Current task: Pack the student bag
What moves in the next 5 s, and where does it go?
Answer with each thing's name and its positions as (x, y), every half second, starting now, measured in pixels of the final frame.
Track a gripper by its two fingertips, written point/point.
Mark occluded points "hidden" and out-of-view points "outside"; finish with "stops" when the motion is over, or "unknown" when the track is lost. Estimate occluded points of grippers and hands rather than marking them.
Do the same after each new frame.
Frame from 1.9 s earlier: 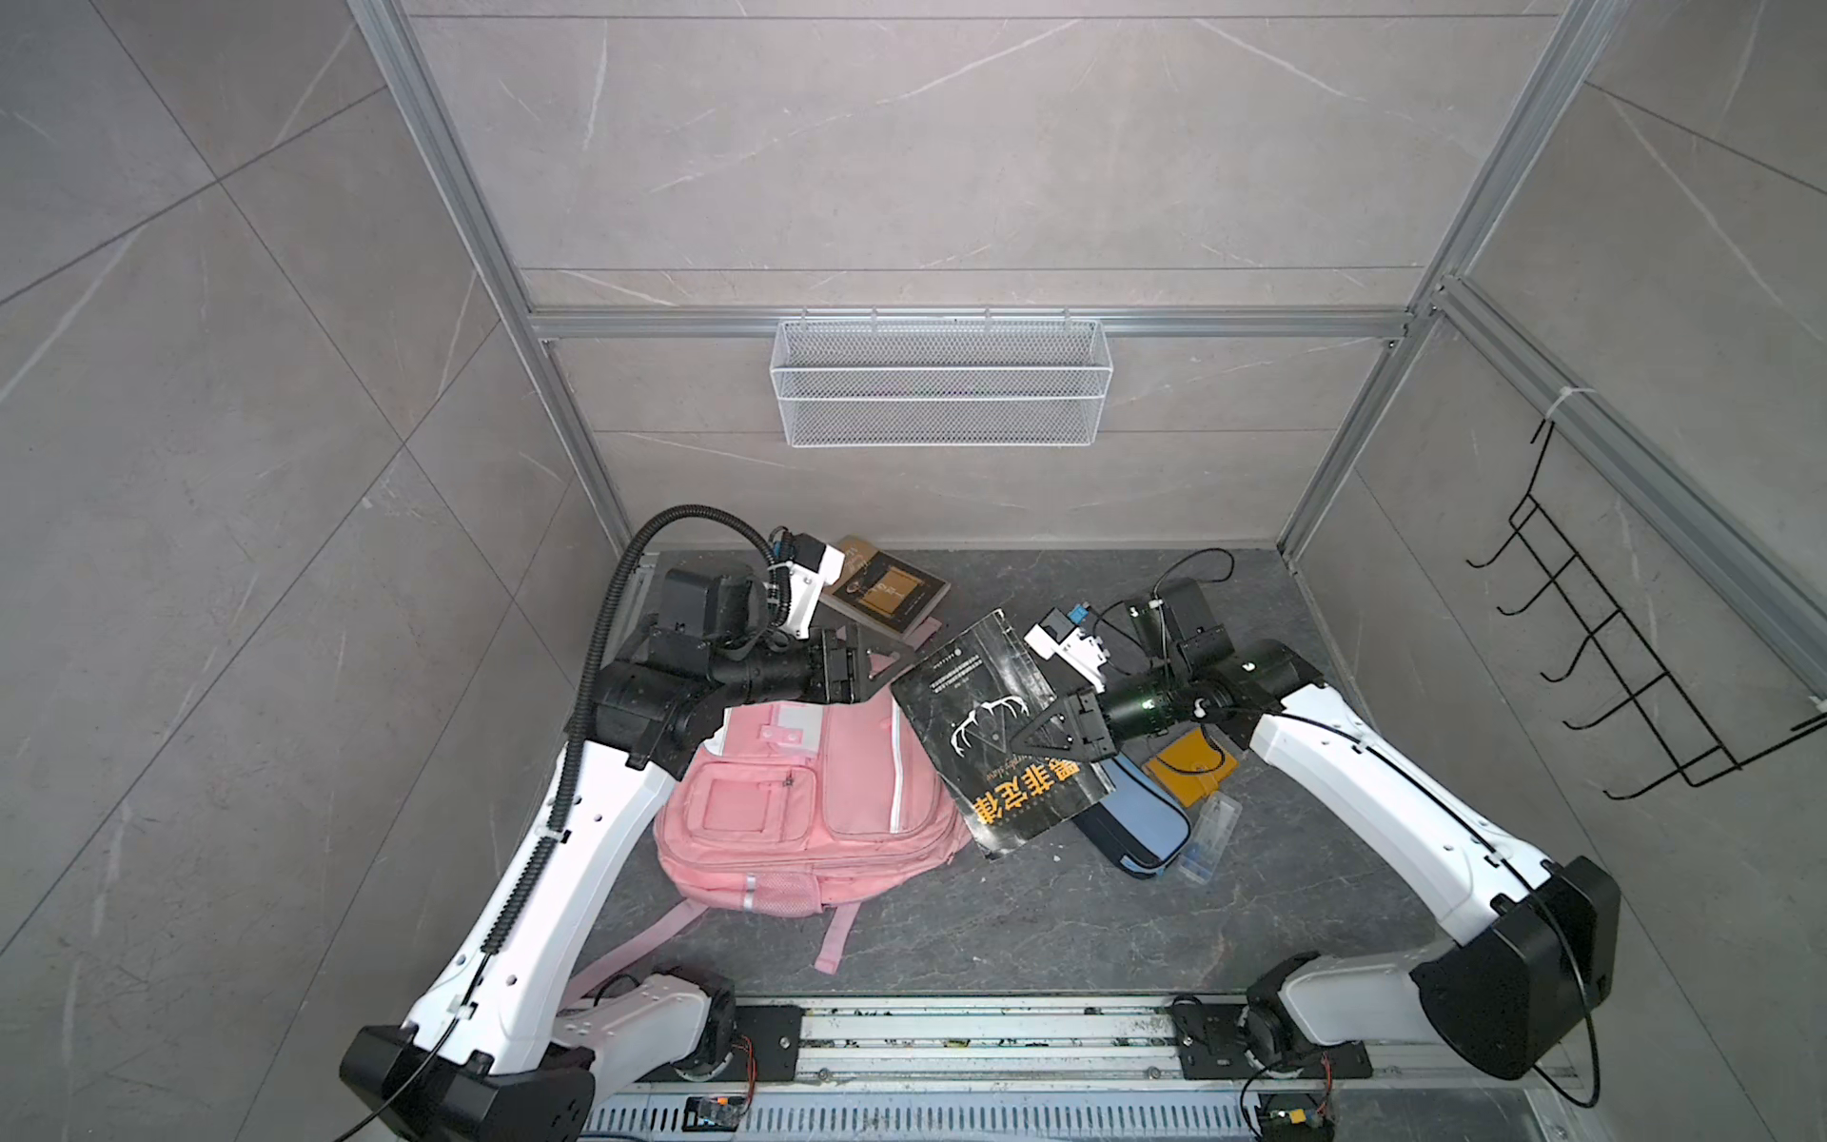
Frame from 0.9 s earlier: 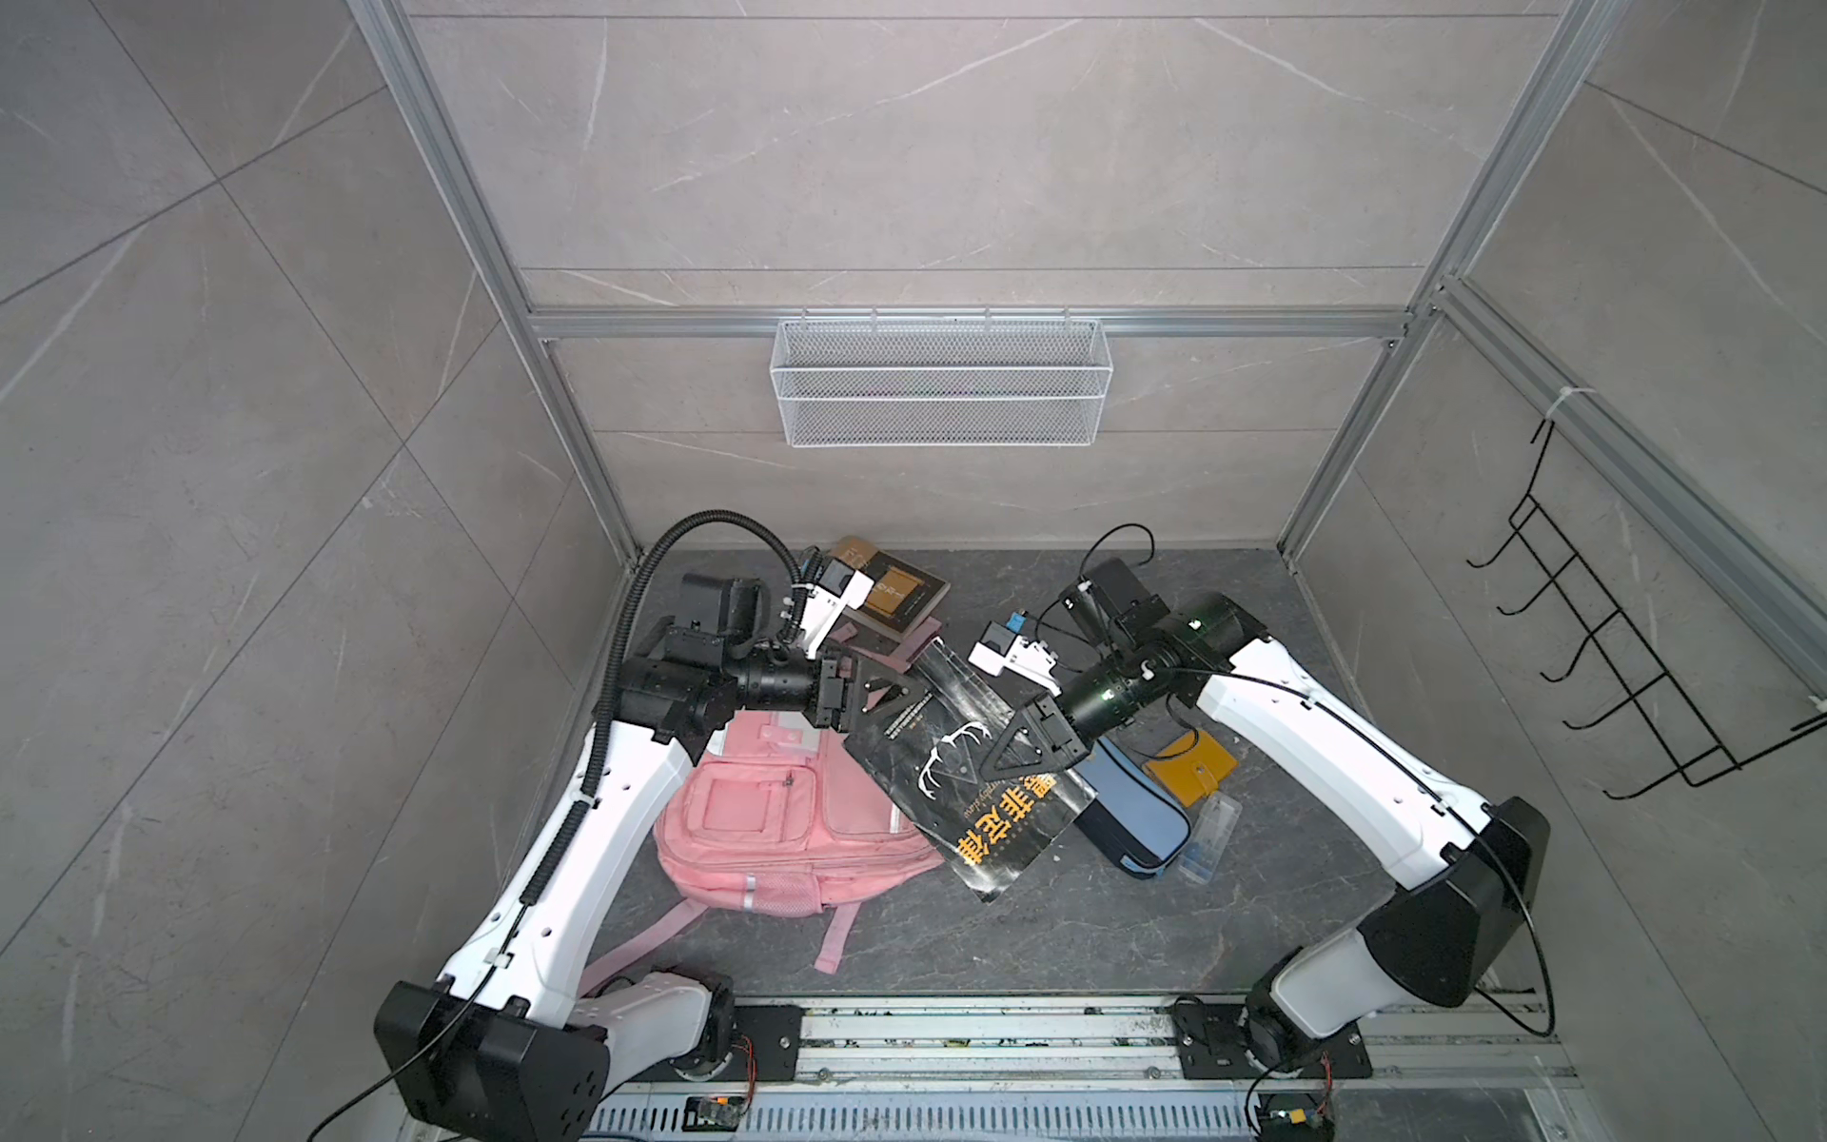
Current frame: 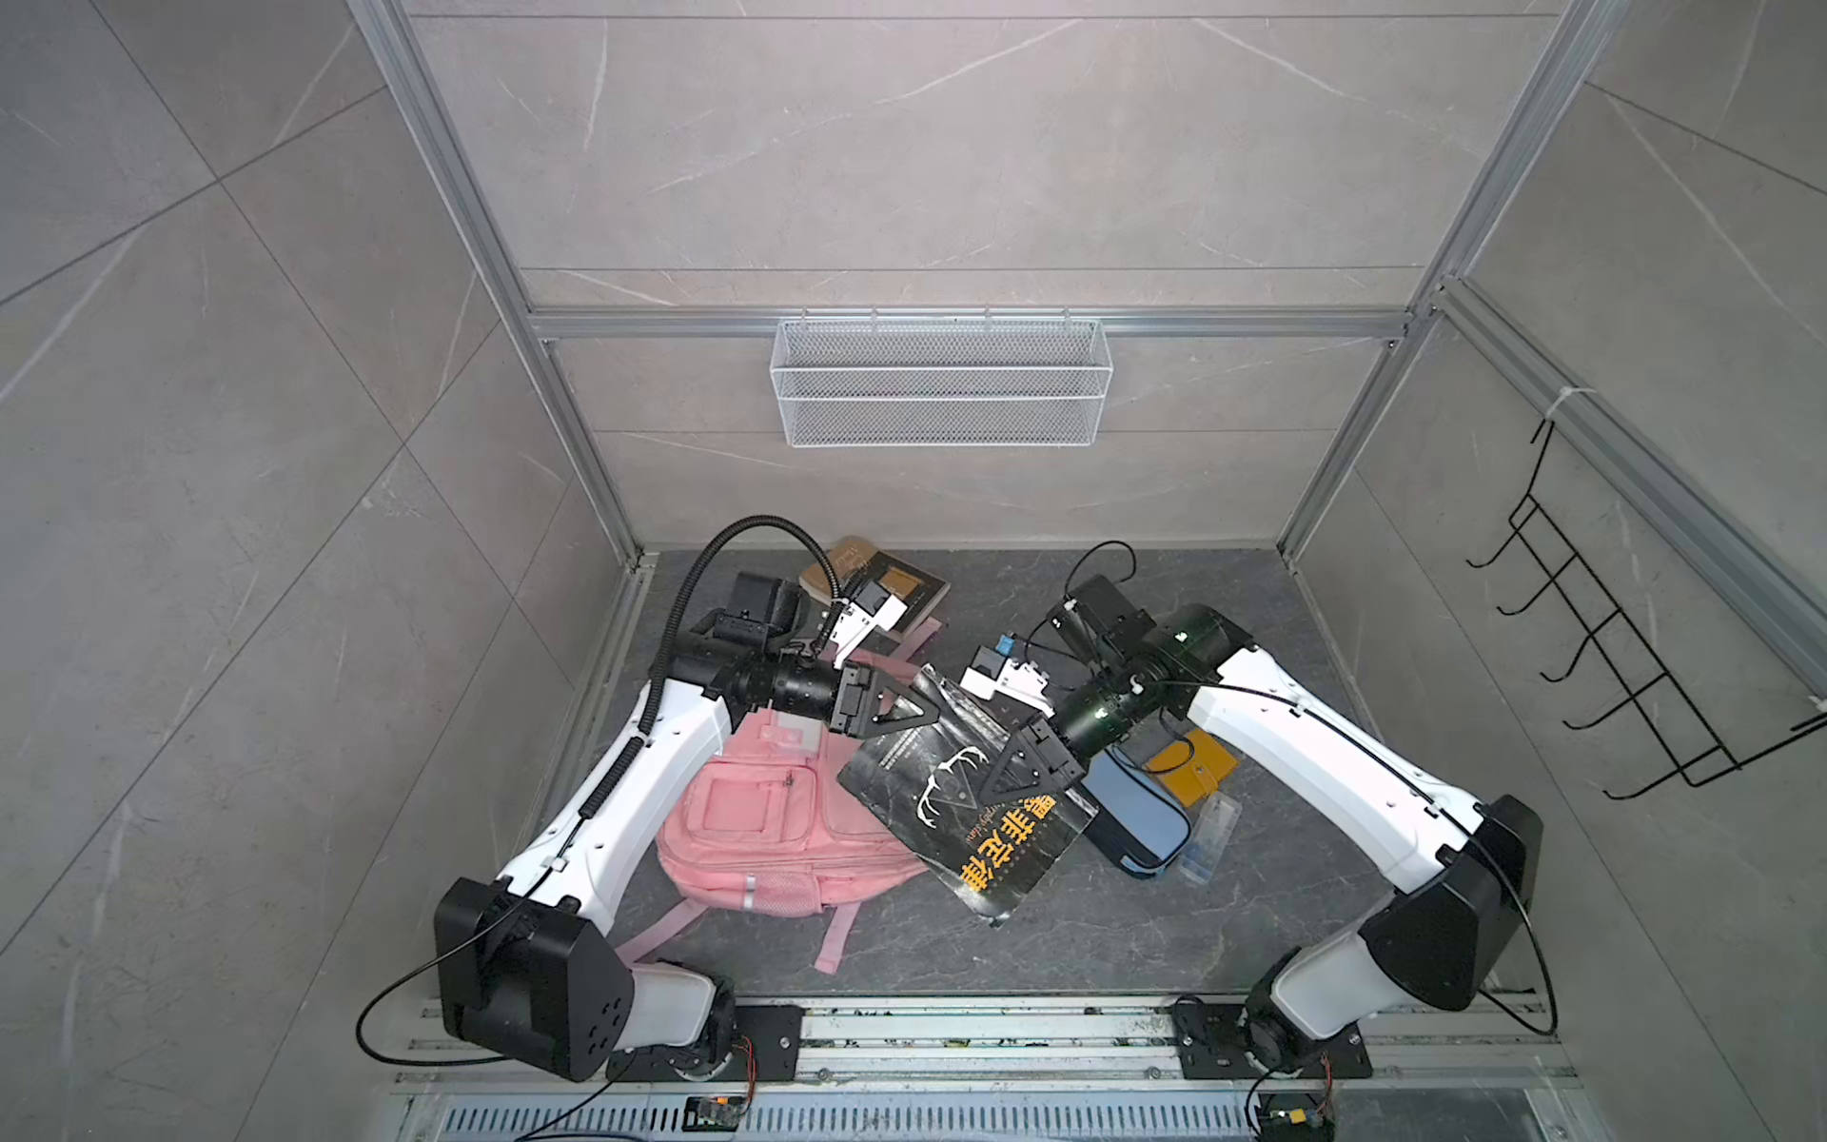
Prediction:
black book with yellow lettering: (968, 794) (962, 779) (951, 734) (952, 696) (955, 671) (1015, 663) (1082, 670) (1104, 679) stops
robot's left gripper: (929, 717)/(936, 723) (935, 724)/(936, 726) (907, 676)/(910, 676) (898, 632)/(901, 630) (898, 628)/(900, 626) (872, 639)/(901, 618) (926, 755)/(968, 748) (925, 731)/(956, 731) (933, 738)/(951, 740) (939, 744)/(939, 744) (901, 679)/(902, 679)
robot's right gripper: (983, 800)/(986, 797) (983, 794)/(990, 785) (1039, 704)/(1060, 706) (1026, 681)/(1042, 694) (1014, 671)/(1016, 678) (1043, 673)/(1045, 676) (1140, 668)/(1145, 673) stops

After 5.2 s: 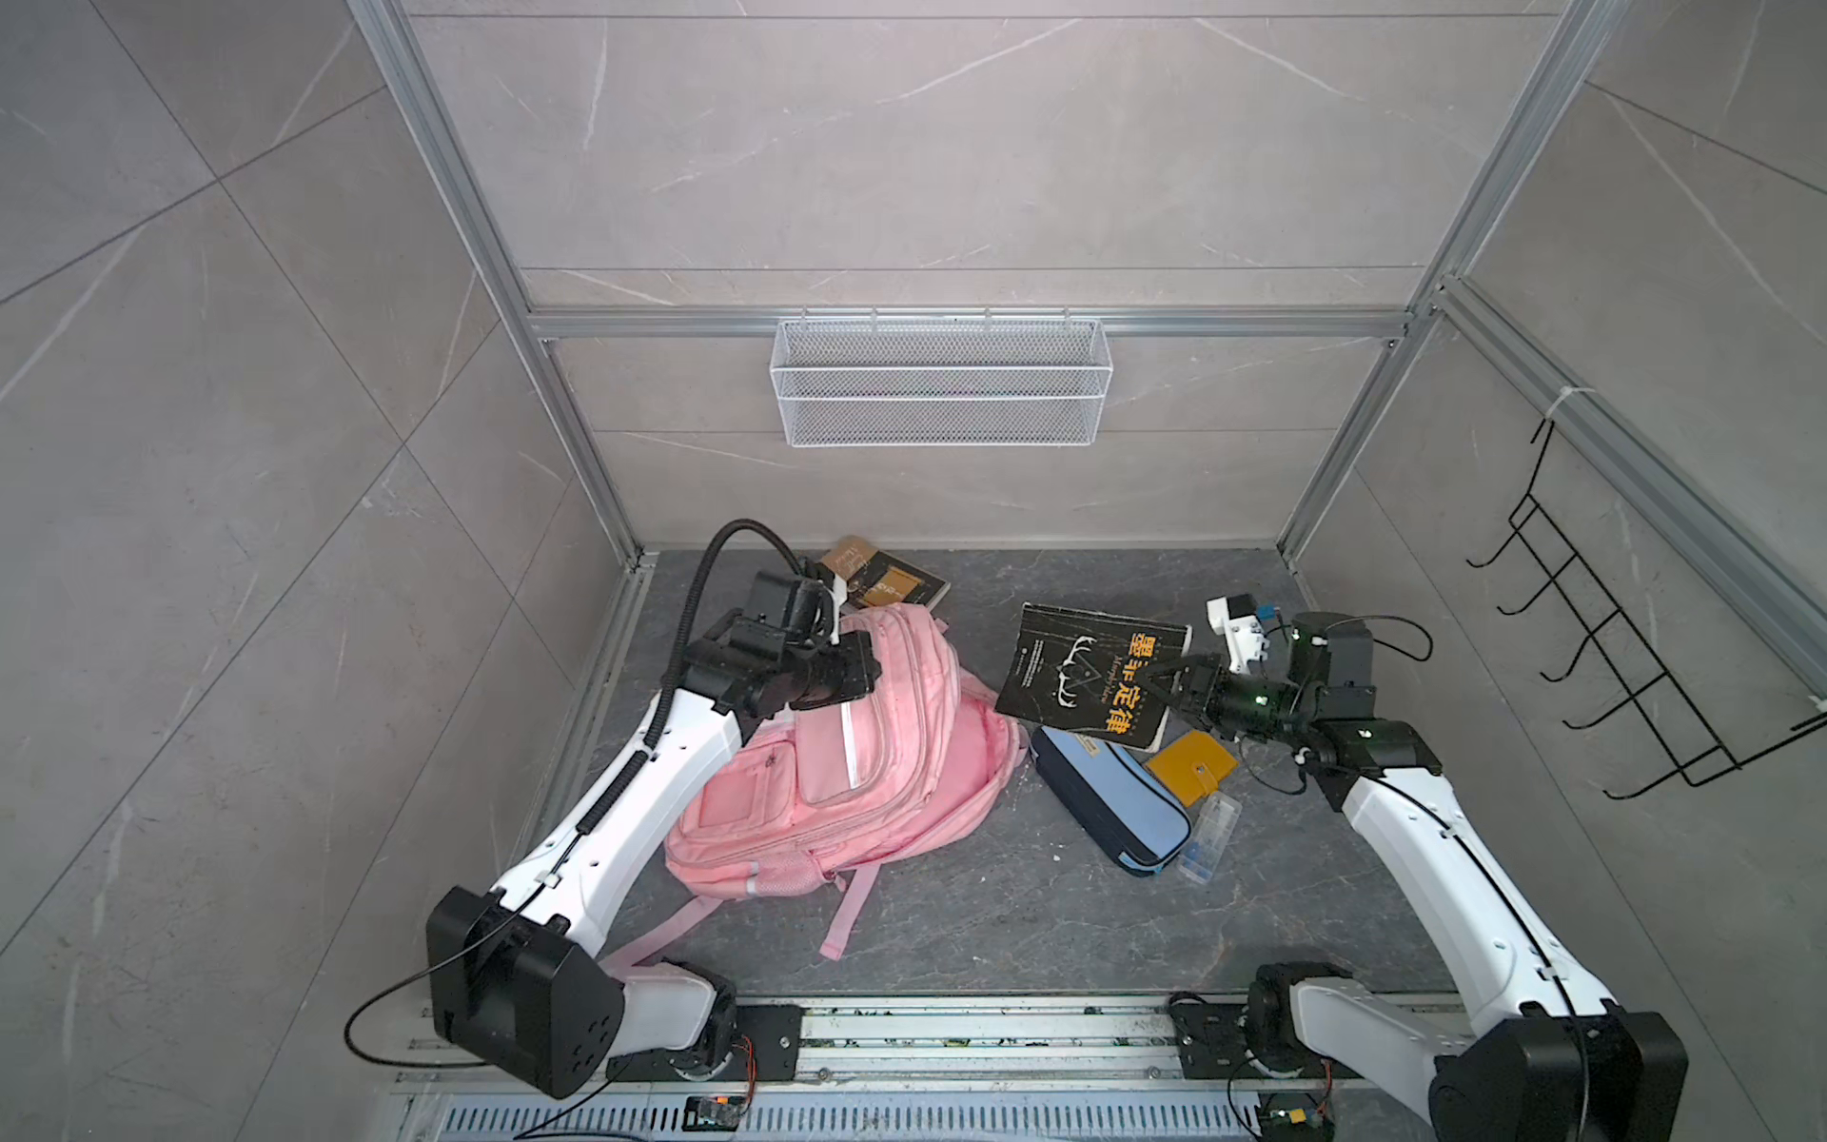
black book with yellow lettering: (1093, 674) (988, 705) (916, 711) (909, 710) (905, 708) hidden hidden hidden hidden hidden hidden
pink backpack: (845, 759) (865, 745) (876, 739) (873, 739) (873, 741) (873, 746) (868, 751) (863, 756) (840, 766) (789, 785) (782, 788)
robot's left gripper: (879, 668)/(880, 667) (874, 655)/(874, 654) (874, 647)/(875, 647) (859, 647)/(860, 646) (861, 649)/(861, 649) (863, 651)/(863, 651) (863, 654)/(863, 654) (855, 660)/(855, 660) (859, 670)/(860, 670) (846, 745)/(875, 732) (826, 677)/(861, 649)
robot's right gripper: (1135, 675)/(1140, 679) (1037, 700)/(1042, 704) (965, 711)/(969, 715) (966, 706)/(971, 710) (939, 711)/(943, 715) (891, 724)/(896, 728) (870, 738)/(878, 744) (881, 693)/(923, 716) (963, 671)/(1013, 696) (982, 624)/(1039, 647) (956, 612)/(1013, 626)

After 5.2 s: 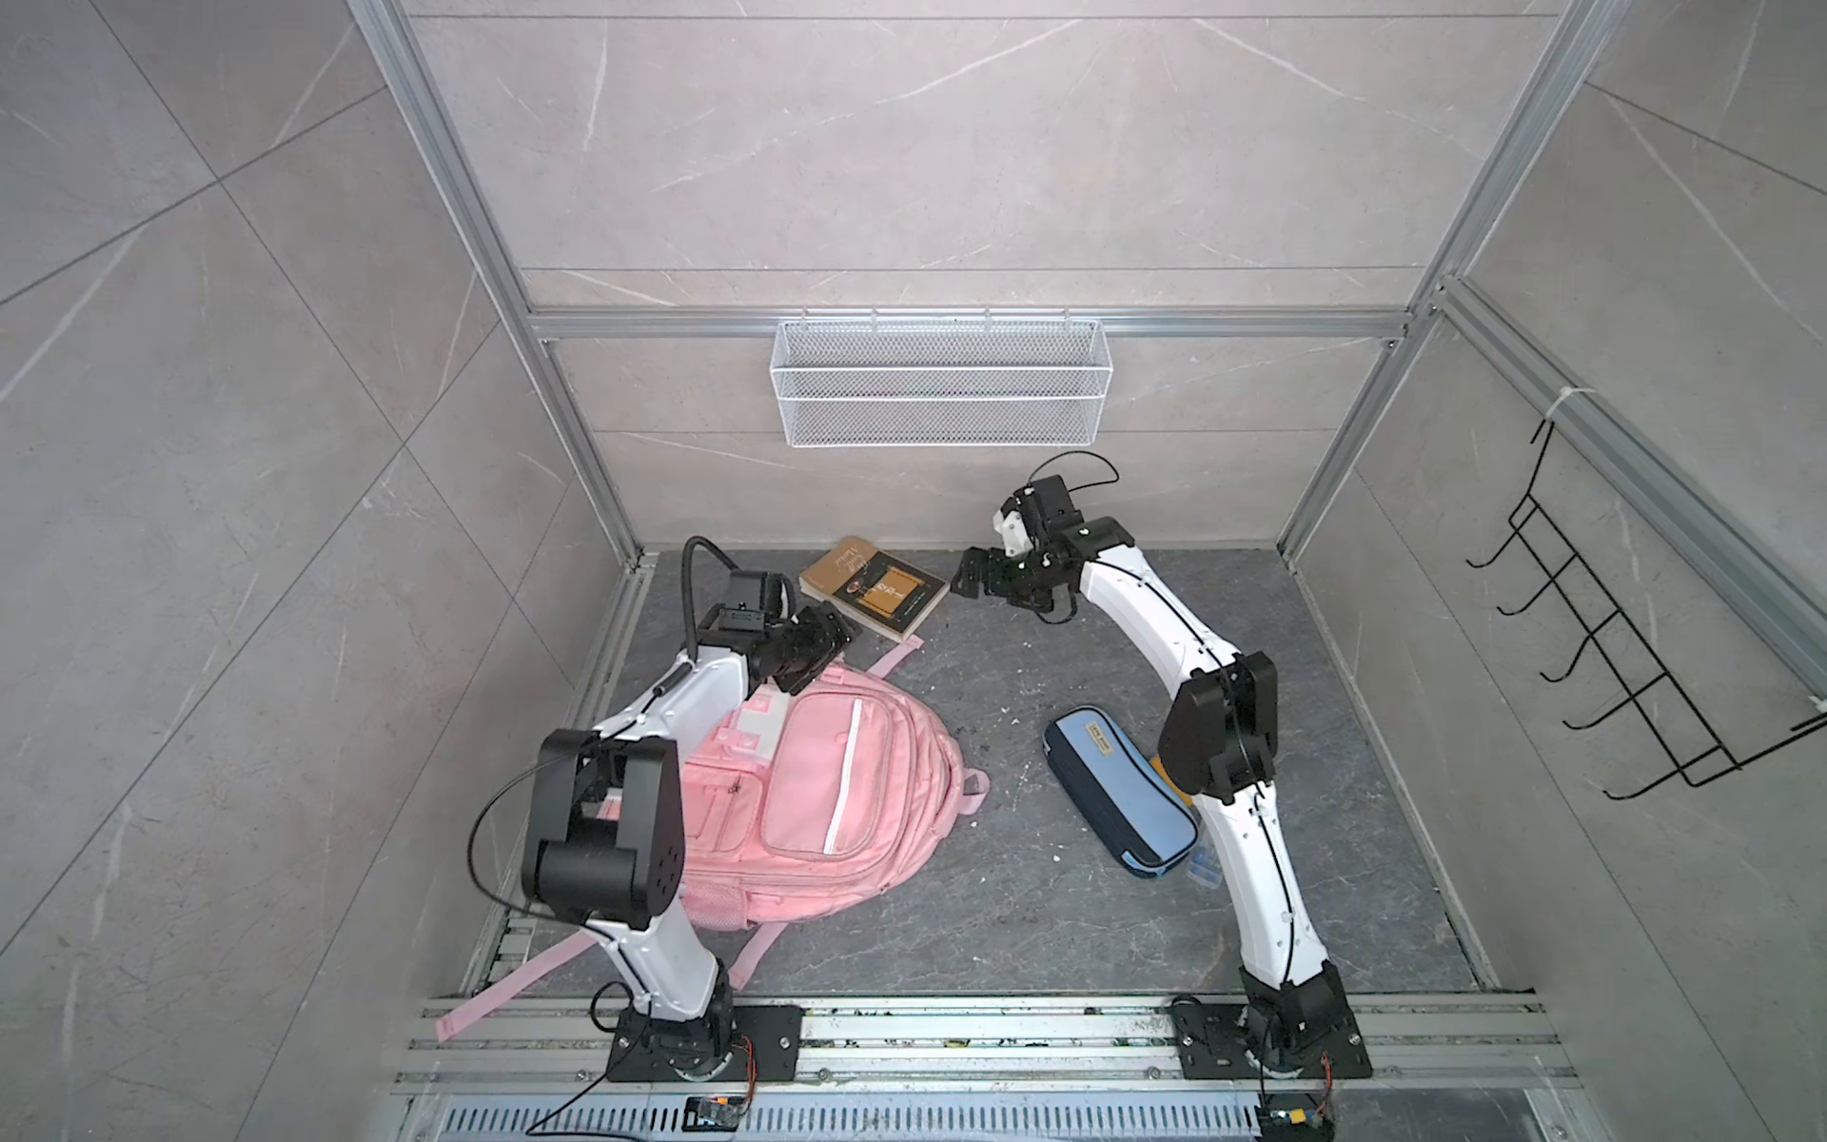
robot's left gripper: (825, 658)/(859, 626) (833, 619)/(859, 584) (843, 625)/(863, 588) (857, 619)/(871, 582) (870, 610)/(881, 574) (877, 610)/(885, 581) (905, 620)/(913, 599) (875, 630)/(881, 619) (785, 534)/(790, 520) (804, 555)/(809, 540) (845, 575)/(850, 562)
robot's right gripper: (952, 588)/(1006, 598) (950, 570)/(992, 590) (945, 555)/(974, 587) (937, 542)/(960, 577) (934, 542)/(950, 575) (935, 567)/(949, 587) (918, 599)/(929, 610) (926, 613)/(927, 614) (927, 617)/(928, 618) (917, 623)/(921, 626) (976, 578)/(985, 587)

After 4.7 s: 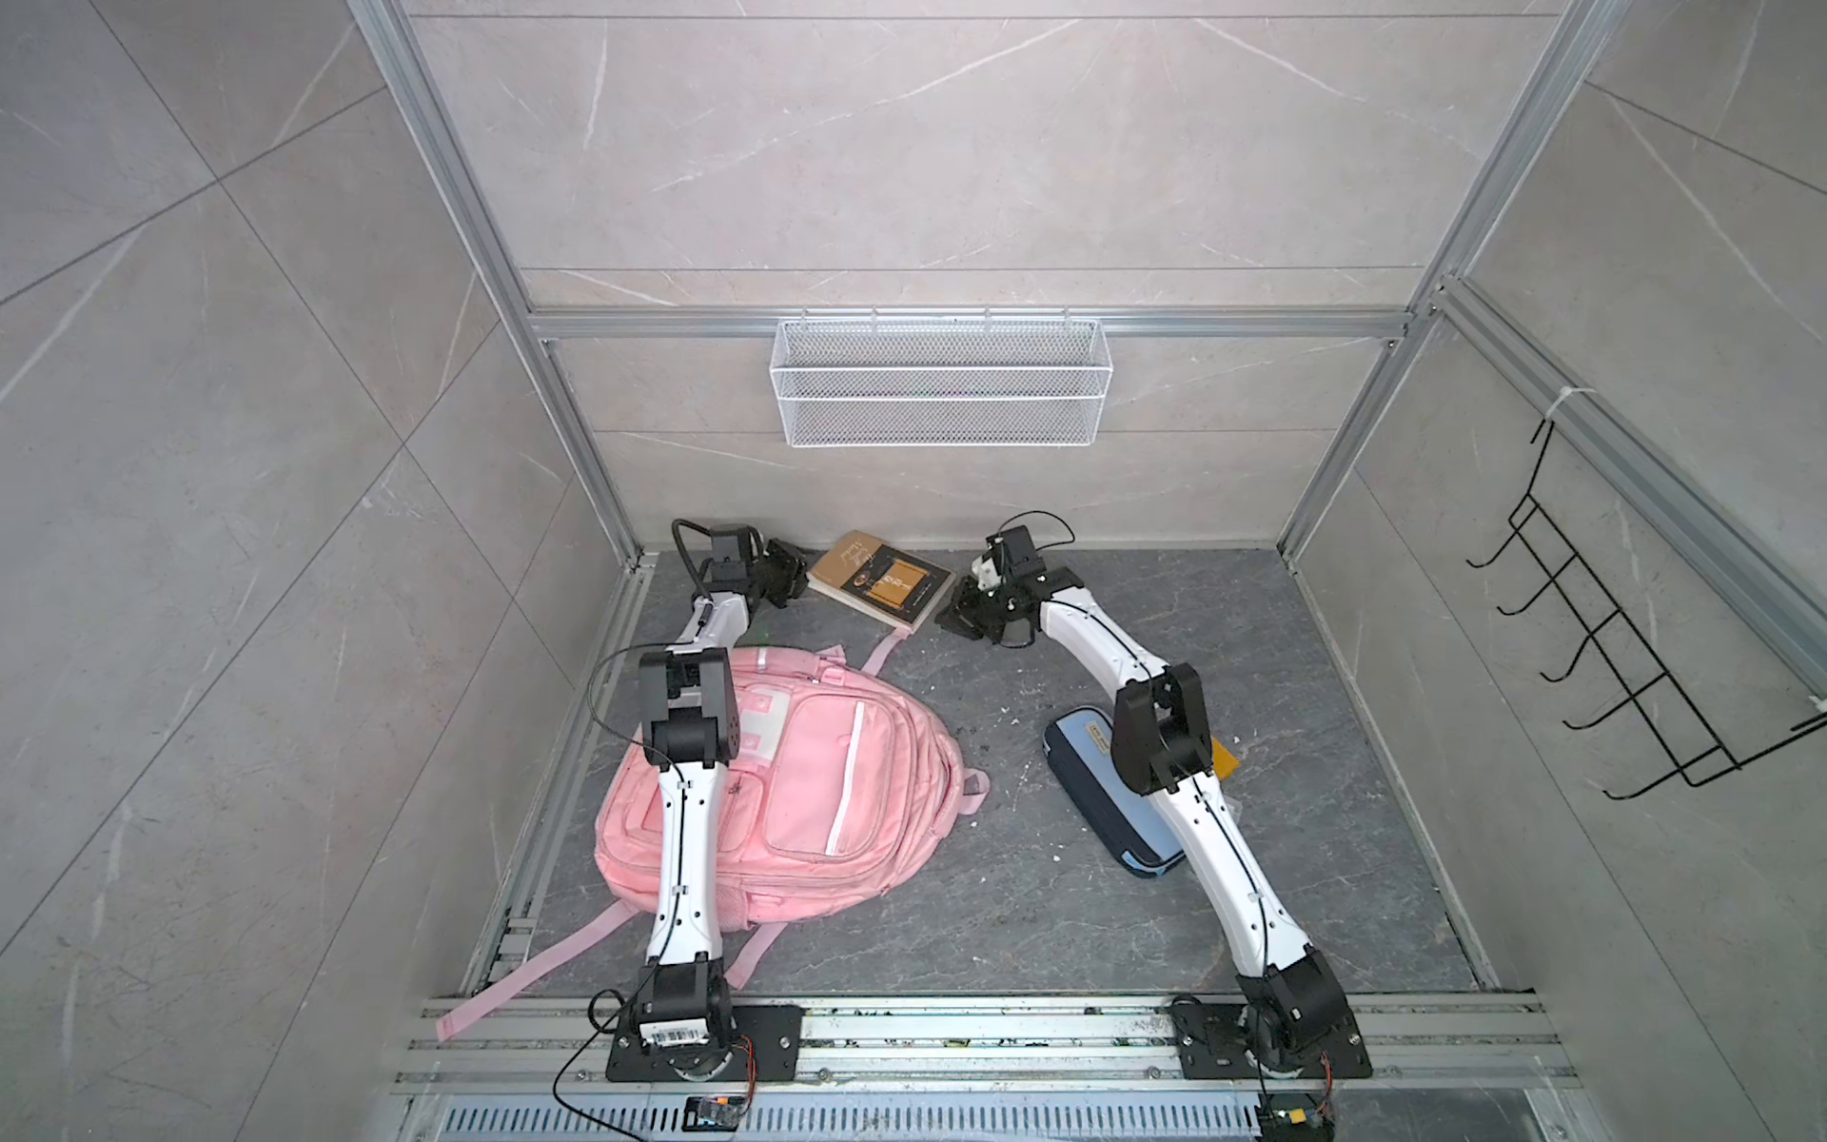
pink backpack: (782, 788) (782, 788) (782, 788) (782, 788) (748, 819) stops
brown and black book: (882, 582) (927, 587) (950, 590) (965, 614) (971, 640) (968, 640) (975, 642) (999, 647) (1010, 646) (1006, 647) (1001, 665)
robot's left gripper: (819, 558)/(824, 544) (864, 584)/(870, 571) (892, 592)/(898, 579) (927, 640)/(934, 628) (915, 682)/(926, 669) (899, 597)/(912, 583) (921, 633)/(935, 620) (964, 666)/(977, 652) (987, 640)/(996, 624) (991, 646)/(994, 642) (965, 643)/(969, 641)
robot's right gripper: (936, 618)/(942, 623) (993, 558)/(1002, 568) (993, 579)/(1001, 588) (1012, 636)/(1021, 643) (1024, 659)/(1040, 674) (1014, 610)/(1038, 637) (1005, 631)/(1027, 653) (1032, 638)/(1042, 647) (1039, 640)/(1049, 648) (1031, 644)/(1046, 655) (1028, 581)/(1068, 592)

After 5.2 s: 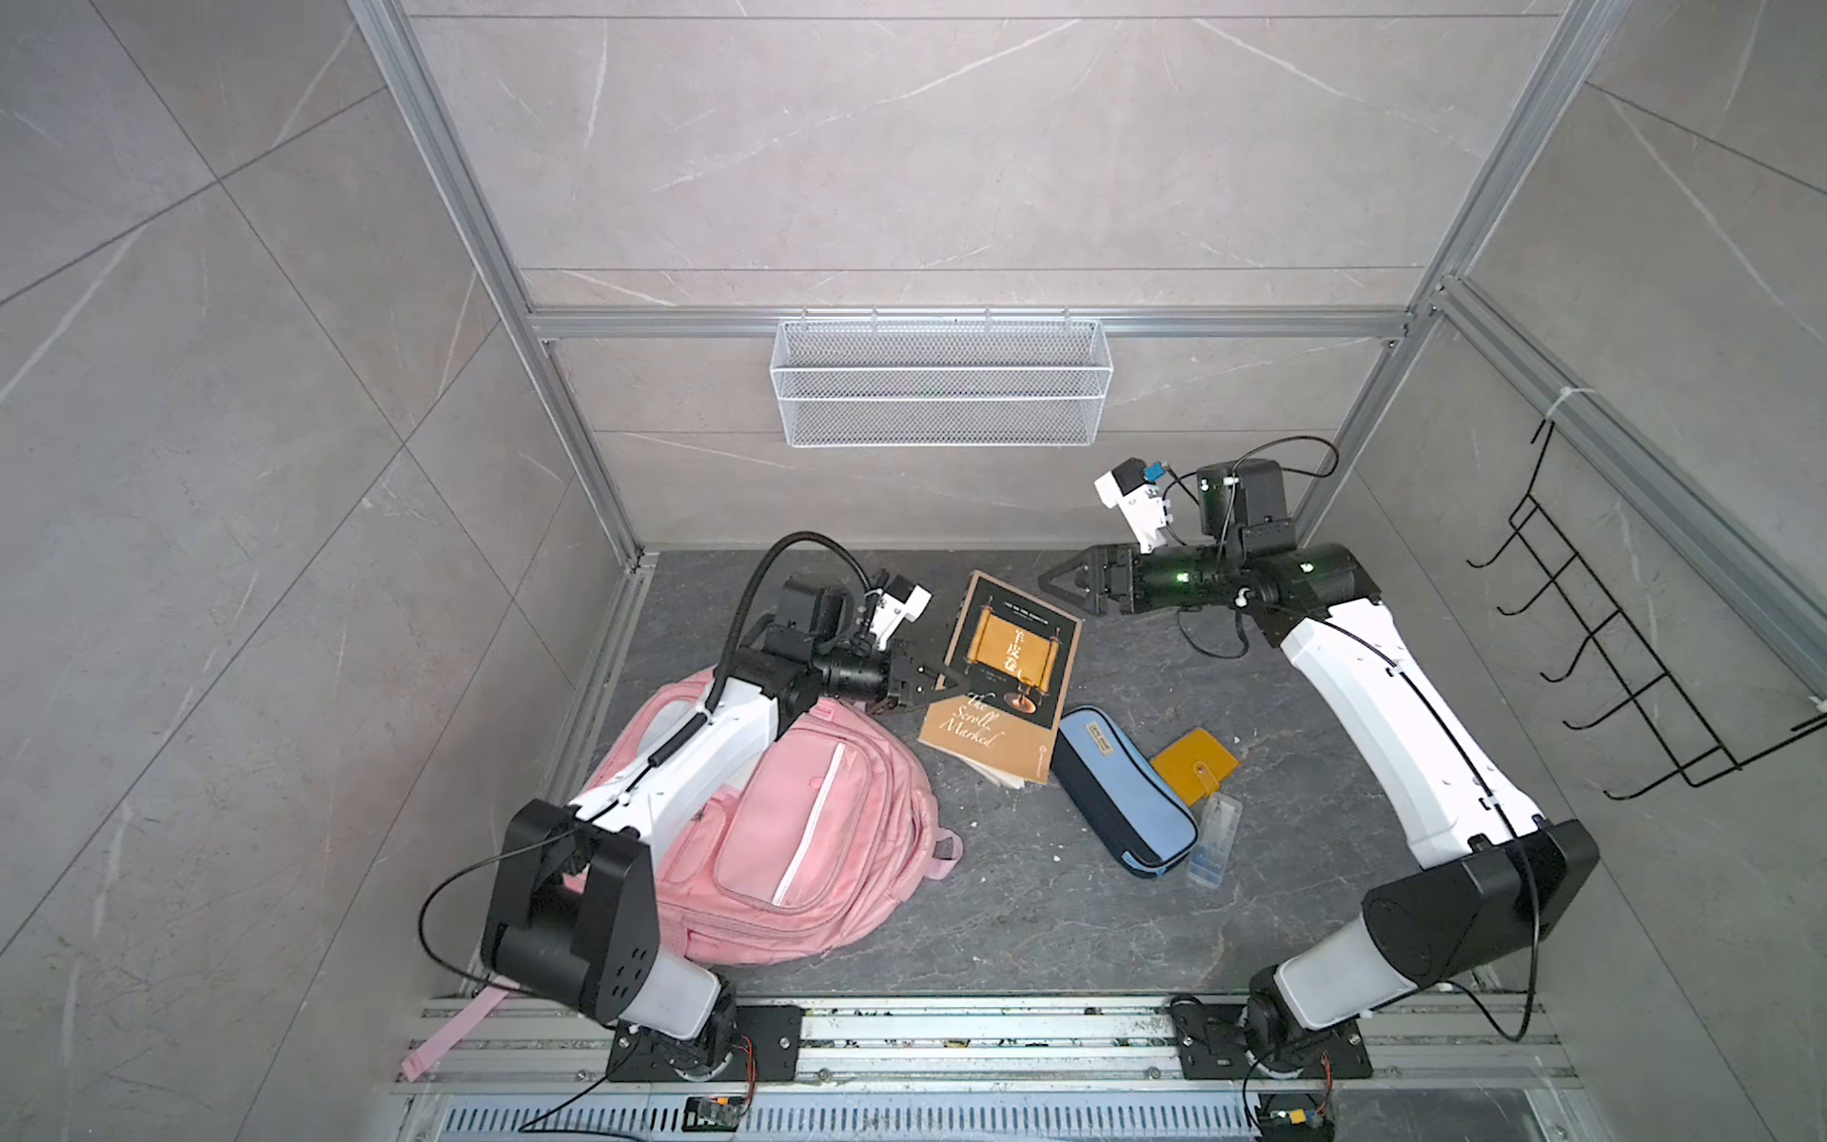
brown and black book: (1002, 679) (1010, 720) (1016, 749) (1011, 758) (1025, 744) (1057, 711) (1085, 682) (1084, 684) (1078, 706) (1070, 739) (1053, 779)
robot's left gripper: (965, 691)/(968, 690) (957, 740)/(958, 740) (963, 755)/(965, 755) (953, 767)/(955, 768) (877, 733)/(913, 737) (821, 787)/(866, 791) (838, 810)/(870, 816) (855, 812)/(857, 813) (858, 789)/(859, 789) stops
robot's right gripper: (1041, 584)/(1075, 580) (1041, 628)/(1058, 618) (1023, 666)/(1029, 661) (1025, 682)/(1025, 681) (1044, 670)/(1048, 669) (1102, 637)/(1109, 639) (1106, 636)/(1113, 639) (1105, 635)/(1112, 638) (1126, 666)/(1130, 672) (1128, 671)/(1130, 679) (1119, 746)/(1123, 757)

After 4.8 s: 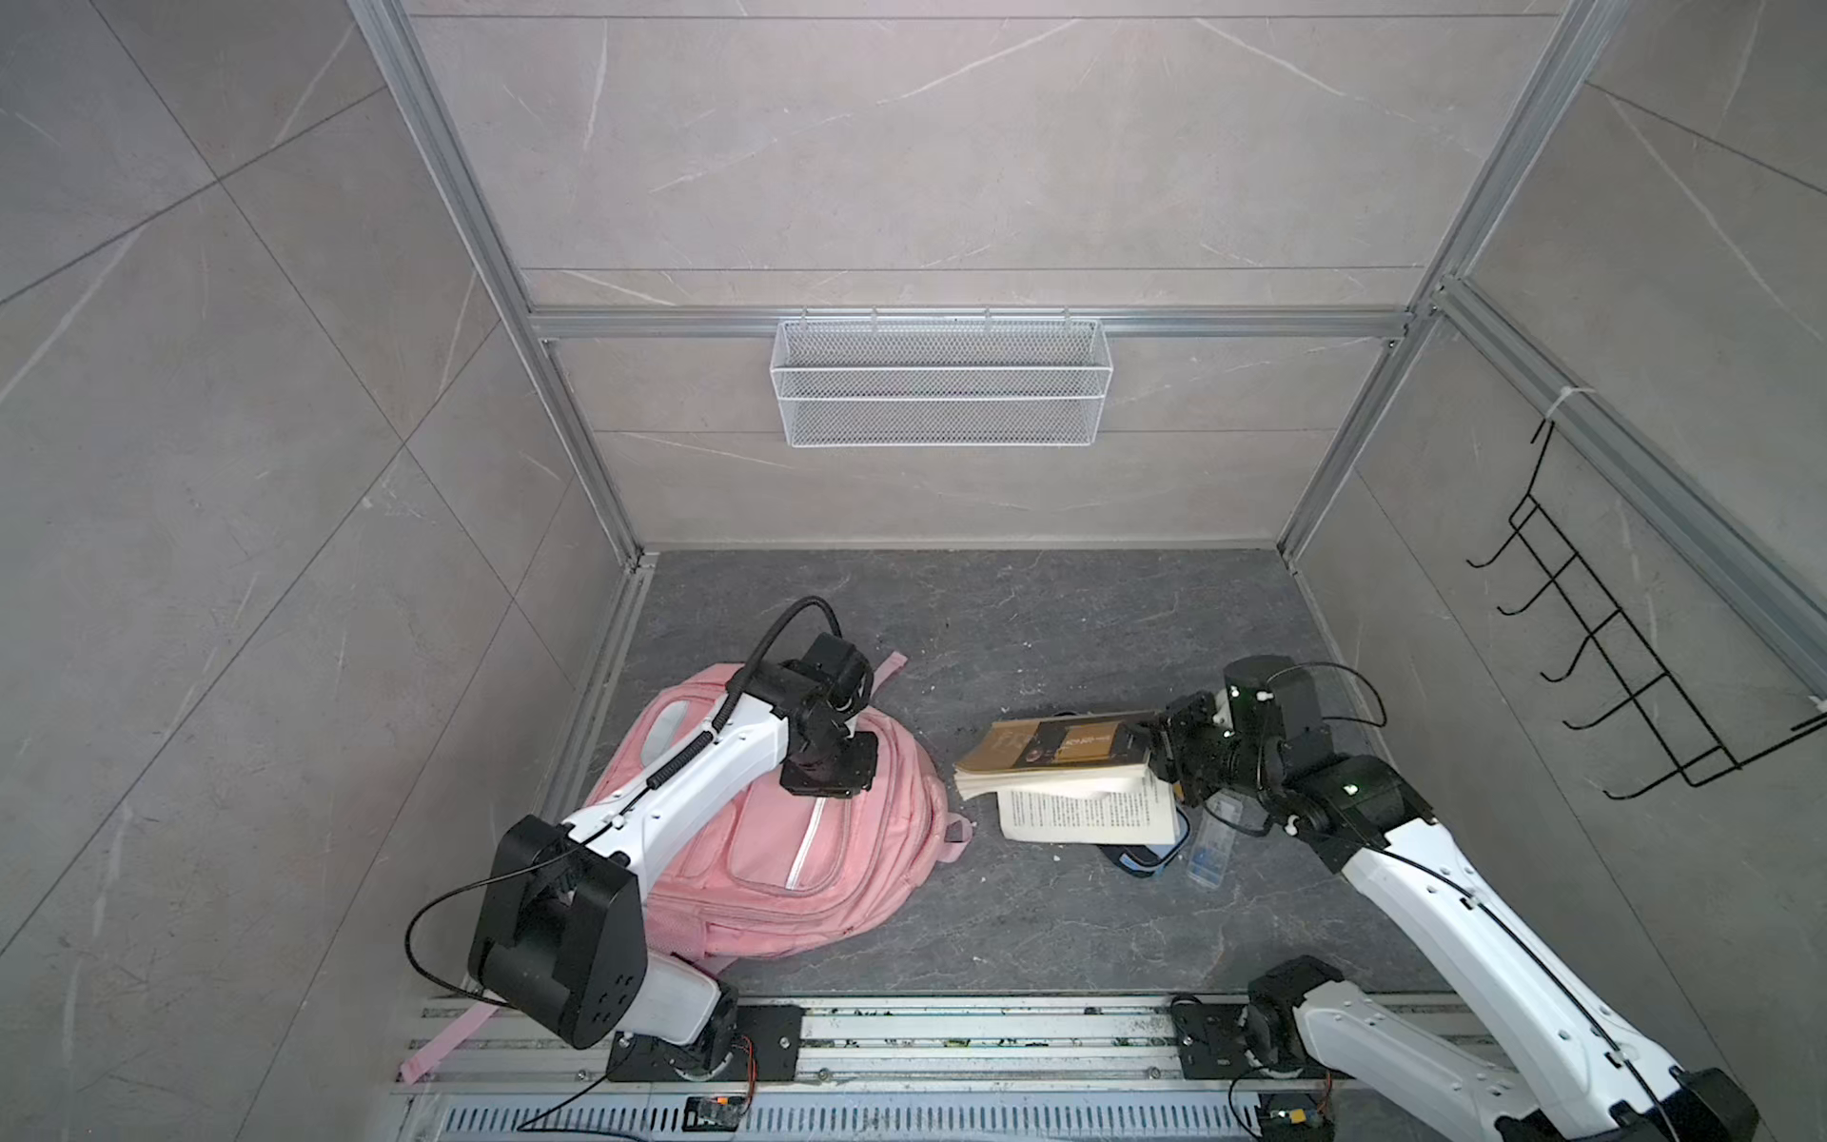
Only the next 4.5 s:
pink backpack: (759, 814) (759, 814) (776, 816) (784, 817) (788, 819) (791, 819) (800, 810) (816, 776) (858, 750) (868, 745)
brown and black book: (1070, 768) (1033, 791) (1042, 793) (1047, 794) (1051, 794) (1051, 796) (1053, 767) (1051, 689) (955, 707) hidden
robot's left gripper: (858, 787)/(860, 787) (860, 787)/(861, 787) (872, 786)/(872, 786) (882, 793)/(882, 793) (882, 793)/(883, 793) (889, 791)/(890, 791) (886, 770)/(887, 769) (840, 686)/(840, 685) (862, 651)/(862, 650) (866, 652)/(867, 652)
robot's right gripper: (1128, 725)/(1130, 733) (1106, 739)/(1119, 762) (1062, 717)/(1108, 739) (1068, 740)/(1119, 752) (1086, 742)/(1134, 757) (1075, 756)/(1102, 769) (1084, 743)/(1090, 747) (1095, 657)/(1101, 660) (996, 688)/(1002, 693) (896, 712)/(902, 717)

